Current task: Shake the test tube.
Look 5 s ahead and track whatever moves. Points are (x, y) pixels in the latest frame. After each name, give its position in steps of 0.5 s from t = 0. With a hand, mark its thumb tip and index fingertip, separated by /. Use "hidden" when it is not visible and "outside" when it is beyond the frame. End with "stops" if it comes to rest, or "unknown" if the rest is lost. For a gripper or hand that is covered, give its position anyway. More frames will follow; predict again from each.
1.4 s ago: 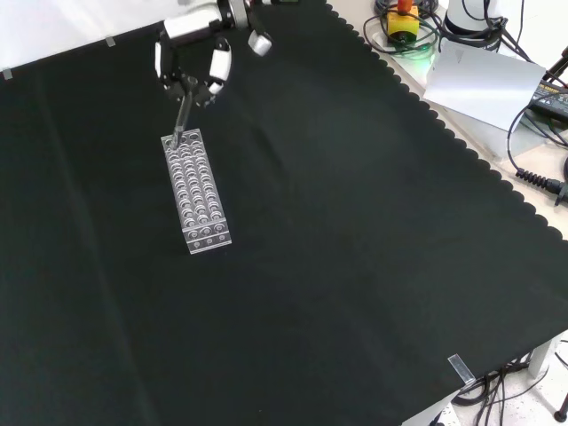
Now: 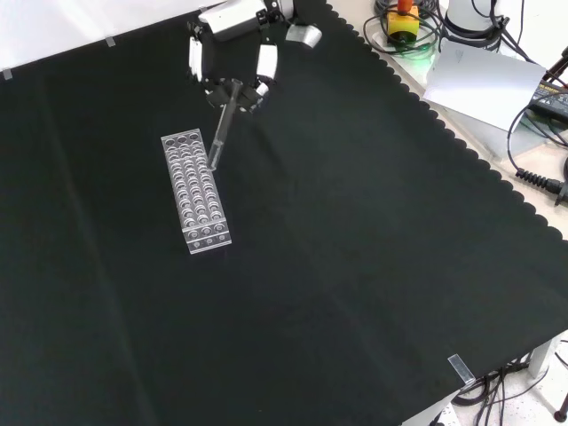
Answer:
clear glass test tube: (225, 125) (197, 76) (184, 15) (188, 33) (218, 96) (229, 120) (215, 84) (195, 36) (194, 56) (211, 94) (215, 107)
black and white robot hand: (241, 101)/(225, 97) (213, 55)/(198, 50) outside (205, 21)/(190, 16) (233, 75)/(218, 70) (245, 97)/(230, 93) (230, 64)/(215, 59) (209, 20)/(195, 13) (210, 38)/(195, 32) (227, 73)/(212, 68) (232, 86)/(217, 81)

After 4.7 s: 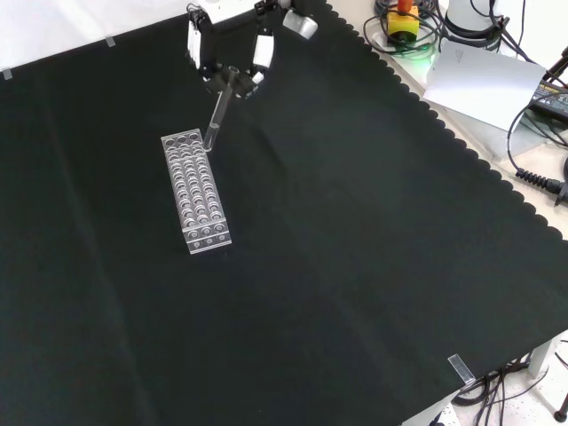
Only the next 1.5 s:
clear glass test tube: (220, 109) (205, 95) (188, 64) (183, 45)
black and white robot hand: (237, 87)/(222, 83) (222, 74)/(206, 69) (203, 45)/(188, 40) (197, 28)/(182, 22)

